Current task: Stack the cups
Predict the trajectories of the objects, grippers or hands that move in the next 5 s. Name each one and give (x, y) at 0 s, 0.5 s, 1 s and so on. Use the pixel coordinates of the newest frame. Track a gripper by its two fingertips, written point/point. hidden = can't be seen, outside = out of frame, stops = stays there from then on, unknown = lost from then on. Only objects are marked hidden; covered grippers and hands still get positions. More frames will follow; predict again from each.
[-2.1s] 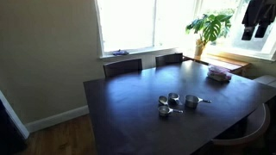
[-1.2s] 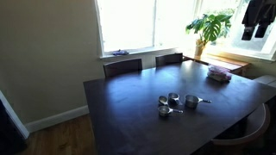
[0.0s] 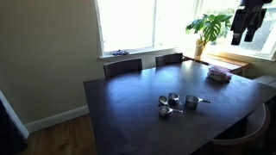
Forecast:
gripper: (247, 41)/(235, 44) (228, 51)/(217, 55) (225, 52)/(214, 56) (219, 63)/(206, 67) (206, 74)/(193, 77) (204, 75)/(191, 78) (198, 85)/(185, 89) (195, 89)/(182, 92) (192, 95)/(180, 99) (186, 100)/(175, 104) (184, 101)/(173, 105)

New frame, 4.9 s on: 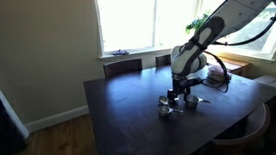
medium steel measuring cup: (175, 98) (175, 98) (175, 98) (173, 97) (171, 95) (173, 92) (178, 90) (184, 90) (190, 91) (195, 92) (196, 90)
gripper: (185, 101)/(173, 105) (182, 101)/(172, 104) (181, 101)/(171, 103) (178, 102)/(174, 103) (175, 100)/(174, 101) (175, 97)/(174, 97) (182, 95)/(181, 95) (190, 95)/(189, 95) (196, 97)/(195, 97) (203, 98)/(202, 98) (204, 96)/(203, 96)

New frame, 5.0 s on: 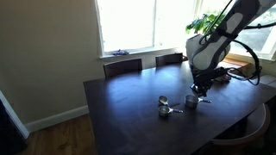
medium steel measuring cup: (196, 90) (193, 92) (194, 93) (196, 94) (197, 96) stops
gripper: (204, 96)/(203, 96) (201, 98)/(200, 98) (206, 97)/(206, 98) (209, 93)/(205, 96) (208, 88)/(199, 96) (201, 88)/(192, 98) (194, 95)/(187, 105) (187, 101)/(186, 113) (185, 101)/(185, 113) (171, 105)/(172, 117) (163, 108)/(165, 119)

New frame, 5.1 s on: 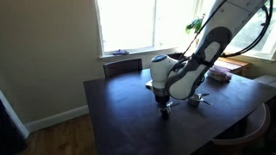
gripper: (162, 108)/(164, 120) (162, 109)/(164, 120) (163, 106)/(164, 118) (162, 106)/(164, 119) (169, 106)/(172, 118) (172, 106)/(174, 118) (167, 109)/(168, 121) (166, 114)/(166, 124) (164, 114)/(164, 119) (164, 115)/(163, 116) (164, 116)/(164, 116)

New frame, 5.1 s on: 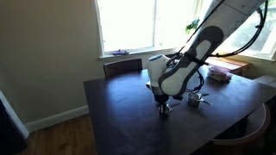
small steel measuring cup: (166, 108) (168, 106) (172, 95) (180, 91) (190, 90) (192, 91) (193, 90) (195, 90) stops
gripper: (164, 116)/(164, 117) (167, 114)/(167, 114) (170, 101)/(170, 102) (177, 94)/(177, 94) (186, 95)/(185, 95) (187, 96)/(186, 97) (187, 95)/(186, 96) (189, 93)/(189, 93) stops

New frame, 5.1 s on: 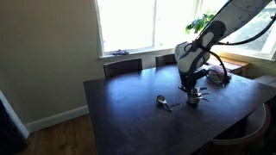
gripper: (190, 95)/(189, 95) (191, 98)/(191, 98) (196, 96)/(193, 99) (200, 88)/(192, 93) (191, 86)/(183, 92) (181, 90)/(174, 97) (180, 91)/(172, 98) (168, 94)/(161, 101) (162, 98)/(154, 103) (159, 100)/(153, 103) (159, 101)/(153, 105)

